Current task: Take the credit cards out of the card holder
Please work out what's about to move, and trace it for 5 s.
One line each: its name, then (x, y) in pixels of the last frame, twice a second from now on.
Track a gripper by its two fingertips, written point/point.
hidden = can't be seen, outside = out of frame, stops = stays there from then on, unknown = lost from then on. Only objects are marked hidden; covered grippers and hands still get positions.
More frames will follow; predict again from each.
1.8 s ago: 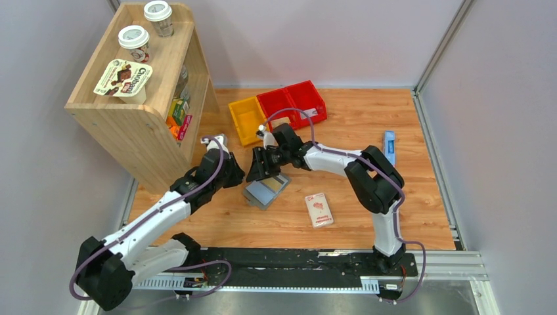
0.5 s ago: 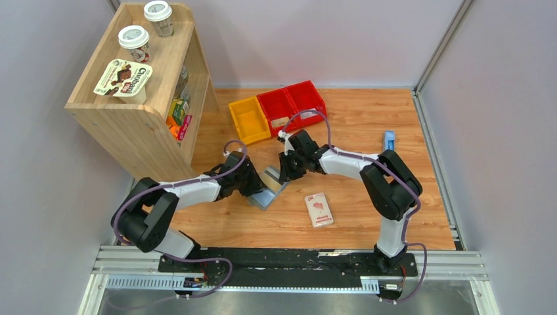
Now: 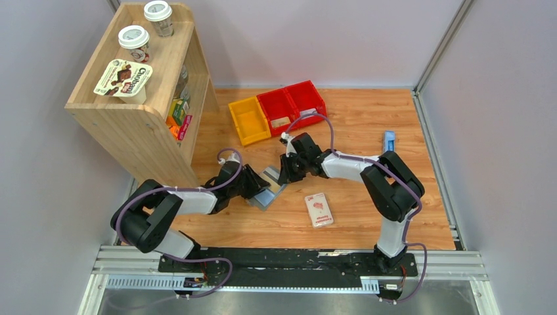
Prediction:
grey-blue card holder: (266, 188) (265, 186) (273, 177) (278, 171) (278, 171) (278, 174) stops
gold credit card: (272, 179) (272, 178) (280, 174) stops
robot's left gripper: (264, 187)/(269, 183) (264, 180)/(267, 178) (274, 171)/(275, 171) (271, 174)/(275, 171) (274, 169)/(279, 167) (274, 177)/(279, 174) (273, 176)/(278, 173) (275, 173)/(277, 171) (277, 169)/(278, 169) stops
robot's right gripper: (279, 183)/(280, 182) (279, 183)/(280, 182) (285, 183)/(287, 183) (287, 163)/(289, 163) (291, 165)/(293, 165) (289, 165)/(292, 165) (288, 171)/(290, 171) stops

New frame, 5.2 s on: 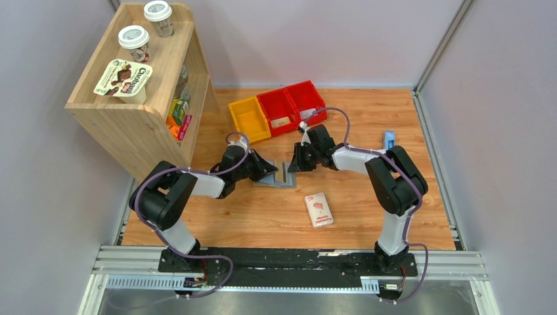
gold credit card: (280, 173) (272, 175) (260, 173) hidden hidden hidden hidden (276, 112) stops
robot's left gripper: (277, 169)/(277, 169) (269, 172)/(269, 172) (256, 165)/(256, 165) (258, 126)/(258, 126) (274, 101)/(274, 101) (278, 104)/(278, 104) (276, 109)/(279, 115) (273, 94)/(282, 101) (260, 147)/(273, 149) (259, 170)/(265, 171) (258, 180)/(263, 180)
robot's right gripper: (289, 170)/(291, 170) (289, 171)/(291, 171) (290, 172)/(292, 172) (297, 161)/(308, 161) (314, 163)/(335, 161) (321, 168)/(346, 166) (323, 168)/(348, 165) (322, 168)/(347, 165) (308, 178)/(330, 175) (278, 172)/(299, 170) (273, 171)/(294, 171)

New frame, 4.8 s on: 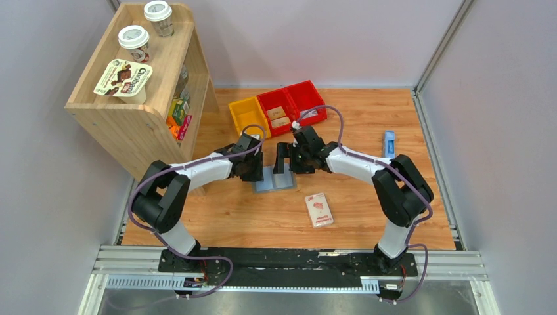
robot's left gripper: (257, 180)/(263, 180) (258, 180)/(263, 179) (263, 180)/(267, 180) (254, 187)/(261, 186) (238, 181)/(247, 179) (244, 180)/(253, 177) (264, 171)/(271, 169) (268, 173)/(274, 171) (268, 176)/(274, 173) (270, 177)/(276, 175) (274, 176)/(278, 174)
robot's right gripper: (274, 171)/(296, 171) (270, 174)/(290, 173) (265, 174)/(283, 174) (262, 174)/(280, 173) (249, 178)/(266, 177) (262, 160)/(281, 159) (277, 165)/(295, 165) (272, 168)/(287, 170) stops

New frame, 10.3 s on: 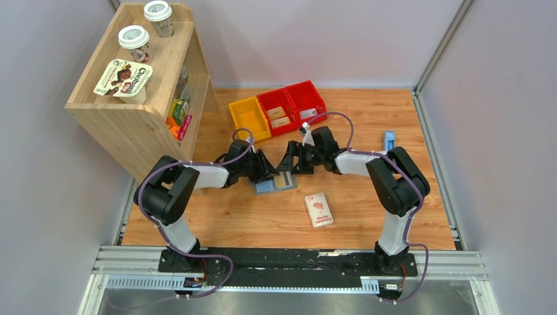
gold credit card: (282, 178) (283, 177) (283, 177) (283, 177) (282, 177) (278, 179) (273, 179) (262, 177) (247, 162) (243, 135) hidden
robot's left gripper: (274, 177)/(279, 173) (276, 175)/(277, 174) (278, 169)/(278, 169) (279, 172)/(280, 171) (279, 171)/(279, 171) (276, 172)/(276, 172) (271, 176)/(271, 176) (259, 179)/(259, 179) (243, 162)/(243, 162) (248, 124)/(248, 124) (272, 101)/(272, 101)
robot's right gripper: (277, 170)/(290, 172) (277, 169)/(290, 172) (277, 169)/(290, 172) (276, 169)/(290, 172) (276, 169)/(289, 172) (275, 168)/(288, 171) (275, 168)/(287, 171) (275, 168)/(287, 171) (275, 167)/(289, 170) (294, 150)/(316, 149) (329, 147)/(356, 146)

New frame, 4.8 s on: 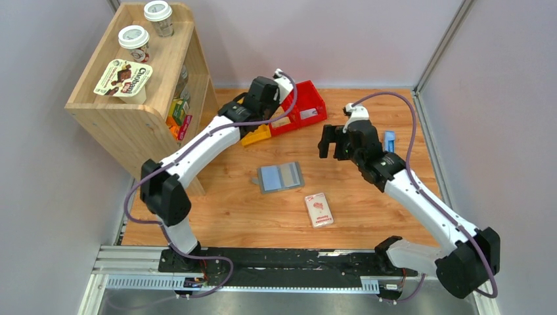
robot's left gripper: (263, 109)/(263, 109) (278, 101)/(278, 101) (279, 110)/(281, 113) (275, 100)/(282, 107) (258, 138)/(270, 142) (262, 170)/(268, 170) (262, 181)/(268, 181) (260, 185)/(266, 185) stops
robot's right gripper: (319, 145)/(345, 144) (337, 156)/(364, 155) (337, 158)/(365, 156) (332, 161)/(358, 158) (306, 173)/(328, 169) (286, 170)/(306, 170) (279, 172)/(299, 173) (276, 173)/(295, 173) stops

